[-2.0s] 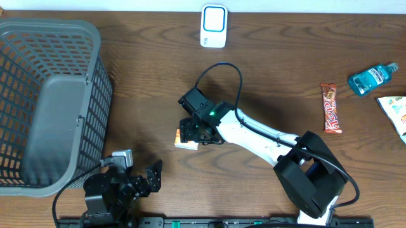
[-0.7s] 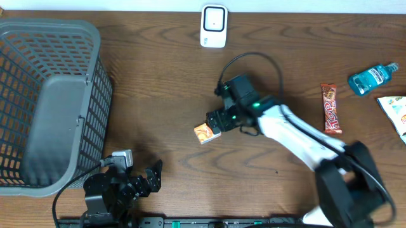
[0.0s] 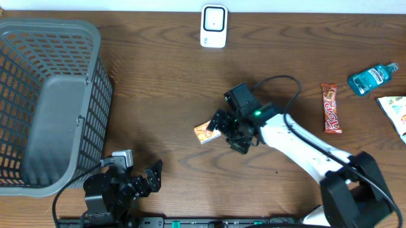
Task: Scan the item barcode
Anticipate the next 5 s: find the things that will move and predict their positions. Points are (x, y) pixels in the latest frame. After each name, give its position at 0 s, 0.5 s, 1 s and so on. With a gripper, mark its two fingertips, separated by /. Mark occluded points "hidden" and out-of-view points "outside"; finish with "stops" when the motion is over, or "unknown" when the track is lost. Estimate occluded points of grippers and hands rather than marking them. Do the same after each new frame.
small orange and white packet: (207, 132) (207, 132) (204, 128) (209, 130) (219, 135) (219, 135) (219, 135) (219, 135) (220, 135) (217, 132) (216, 130)
robot's right gripper: (208, 128)/(230, 145) (206, 132)/(219, 142) (206, 131)/(213, 137) (205, 129)/(205, 129) (222, 134)/(230, 135) (223, 133)/(233, 133) (223, 133)/(233, 135) (222, 131)/(232, 134) (226, 134)/(226, 134) (221, 128)/(221, 128) (219, 126)/(219, 126)

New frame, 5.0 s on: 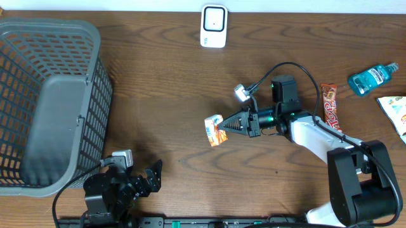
small orange and white packet: (216, 130) (215, 125) (219, 108) (231, 71) (227, 36) (218, 23) hidden (310, 79) (329, 103) (359, 111) (359, 111)
red candy bar: (331, 108) (331, 108) (331, 108) (331, 108) (331, 108) (331, 108) (331, 108) (331, 108) hidden hidden (361, 126)
robot's right gripper: (219, 126)/(219, 126) (219, 125)/(219, 125) (222, 106)/(222, 106) (238, 64)/(238, 64) (239, 30)/(239, 30) (223, 15)/(223, 15) (245, 28)/(245, 28) (315, 72)/(315, 72) (334, 100)/(334, 100) (364, 110)/(364, 110) (358, 67)/(391, 84)

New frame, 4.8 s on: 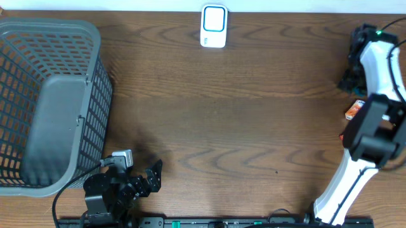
robot's right gripper: (354, 90)/(385, 101) (348, 47)/(387, 63) (355, 79)/(401, 95) (353, 111)/(400, 127) (348, 106)/(393, 121) (329, 119)/(367, 129) (314, 123)/(349, 128) (304, 125)/(336, 131) stops

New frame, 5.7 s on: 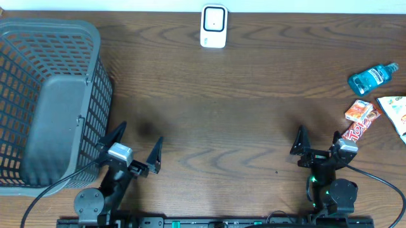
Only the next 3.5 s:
robot's left gripper: (127, 123)/(161, 138) (127, 123)/(160, 136) (119, 126)/(153, 134) (116, 127)/(149, 132) stops

